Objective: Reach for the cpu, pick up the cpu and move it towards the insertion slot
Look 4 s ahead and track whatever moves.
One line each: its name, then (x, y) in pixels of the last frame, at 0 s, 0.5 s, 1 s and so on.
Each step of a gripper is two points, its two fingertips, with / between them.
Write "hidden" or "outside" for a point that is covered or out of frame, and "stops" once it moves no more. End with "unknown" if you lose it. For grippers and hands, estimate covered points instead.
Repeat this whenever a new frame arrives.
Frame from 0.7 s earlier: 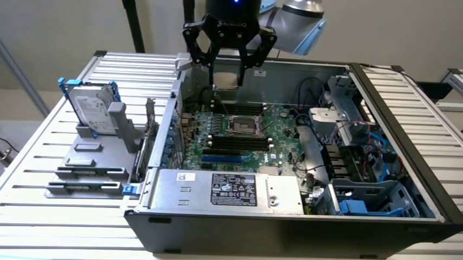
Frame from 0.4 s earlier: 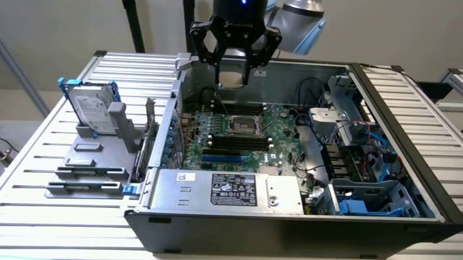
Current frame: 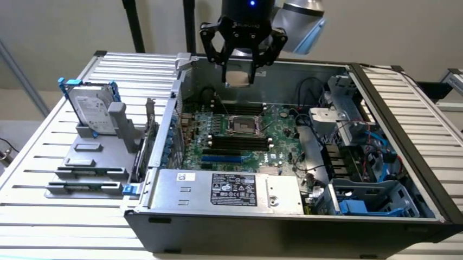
silver CPU chip: (237, 79) (245, 78) (251, 77) (256, 77) (258, 75) (258, 73) stops
gripper: (254, 83)/(231, 82) (260, 82)/(238, 81) (266, 81)/(244, 80) (270, 80)/(249, 79) (271, 78)/(250, 77) (271, 76)/(250, 75) stops

